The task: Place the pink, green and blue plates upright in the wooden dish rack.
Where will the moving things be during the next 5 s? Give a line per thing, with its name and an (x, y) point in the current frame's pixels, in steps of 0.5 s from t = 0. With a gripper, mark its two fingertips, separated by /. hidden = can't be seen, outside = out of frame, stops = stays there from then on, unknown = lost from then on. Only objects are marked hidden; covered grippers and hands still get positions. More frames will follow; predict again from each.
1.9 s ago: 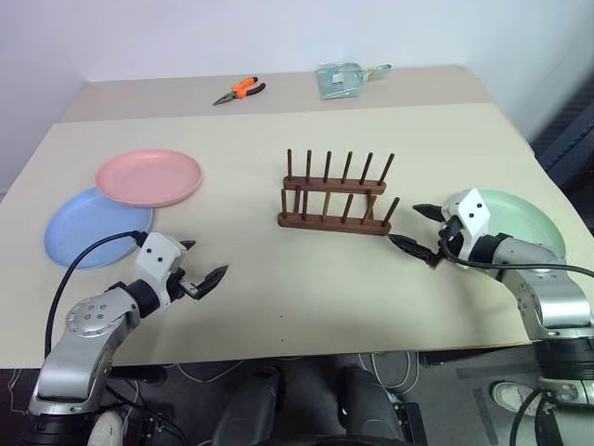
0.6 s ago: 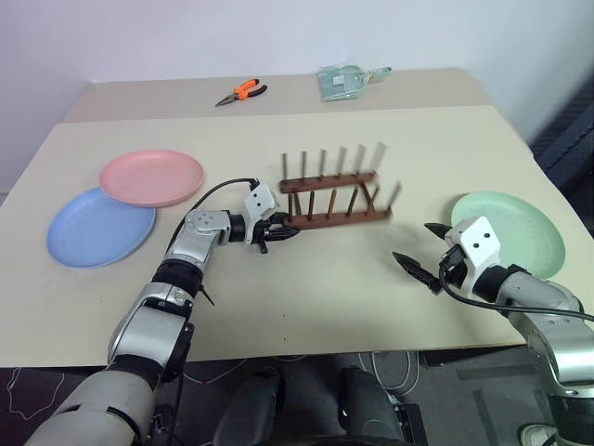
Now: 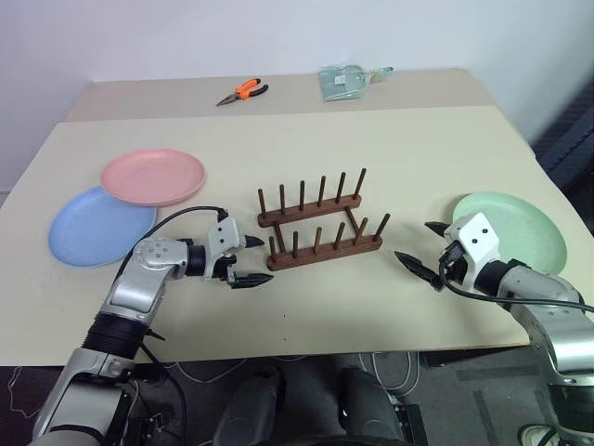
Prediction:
wooden dish rack: (321, 225) (321, 225) (319, 209) (317, 196) (312, 196) (319, 195) (318, 195) (316, 195) stops
pink plate: (153, 177) (153, 177) (151, 179) (151, 179) (145, 179) (152, 176) (218, 138) (284, 101) (317, 97) (379, 76) (370, 105)
left gripper: (265, 242)/(274, 277) (270, 290)/(276, 304) (277, 245)/(285, 254) (263, 227)/(272, 234) (188, 210)/(224, 217) (93, 190)/(98, 181) (161, 157)/(167, 149) (230, 123)/(235, 118) (266, 119)/(272, 115) (197, 108)/(229, 110) (268, 184)/(292, 207)
right gripper: (424, 223)/(394, 251) (393, 267)/(389, 270) (373, 238)/(369, 242) (373, 225)/(369, 229) (378, 233)/(366, 256) (361, 229)/(344, 266) (341, 212)/(337, 212) (320, 195)/(330, 159) (322, 173)/(323, 154) (371, 134)/(363, 135) (376, 137)/(363, 143)

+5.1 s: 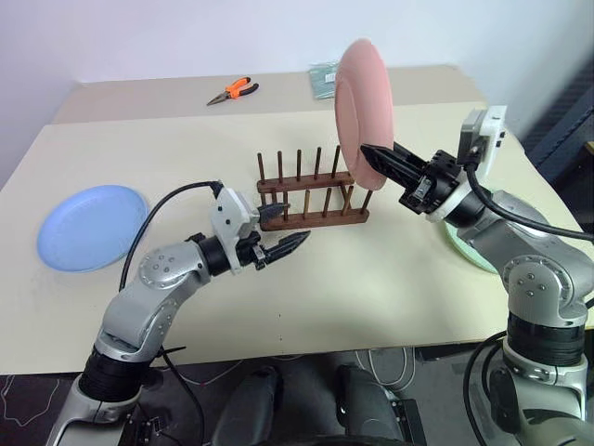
pink plate: (364, 114) (362, 134) (360, 148) (359, 156) (359, 156) (358, 156) (352, 154) (352, 154) (356, 155) (349, 155) (350, 154)
green plate: (499, 231) (500, 228) (500, 224) (485, 190) (401, 42) (309, 122) (311, 146) (308, 156) (312, 158) (305, 158) (305, 158)
blue plate: (92, 229) (91, 229) (91, 230) (90, 230) (90, 230) (88, 231) (80, 234) (80, 234) (86, 230) (171, 155) (222, 108)
left gripper: (291, 204)/(311, 231) (301, 215)/(320, 243) (307, 222)/(325, 251) (300, 227)/(318, 255) (245, 230)/(265, 250) (233, 231)/(255, 250) (208, 230)/(230, 242) (72, 220)/(94, 200) (53, 256)/(62, 244) (116, 172)/(124, 164) (151, 113)/(161, 106)
right gripper: (375, 140)/(360, 146) (405, 173)/(394, 178) (444, 210)/(435, 216) (464, 194)/(455, 198) (438, 22)/(420, 21) (324, 98)/(312, 99) (323, 112)/(311, 122) (336, 126)/(314, 177) (319, 163)/(300, 219) (281, 165)/(269, 225) (220, 167)/(223, 209)

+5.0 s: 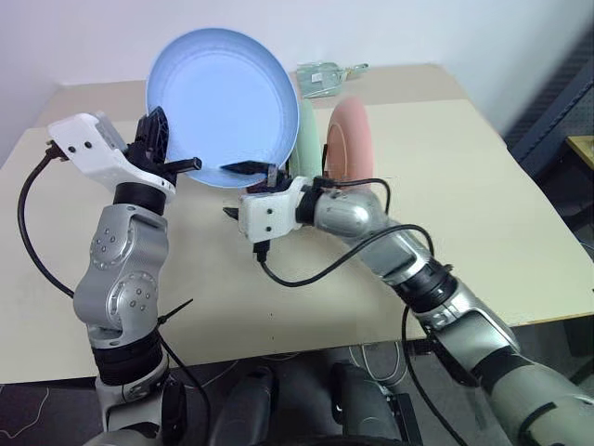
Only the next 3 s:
blue plate: (222, 108) (217, 111) (232, 42) (230, 109) (243, 152) (249, 162) (250, 164)
left gripper: (151, 113)/(161, 106) (132, 113)/(162, 101) (42, 192)/(87, 180) (152, 226)/(189, 230) (187, 234)/(221, 243) (192, 236)/(226, 246) (194, 239)/(226, 250)
right gripper: (220, 167)/(223, 209) (218, 182)/(222, 190) (221, 89)/(207, 99) (231, 112)/(219, 115) (237, 119)/(226, 119) (323, 137)/(294, 140) (449, 168)/(419, 184)

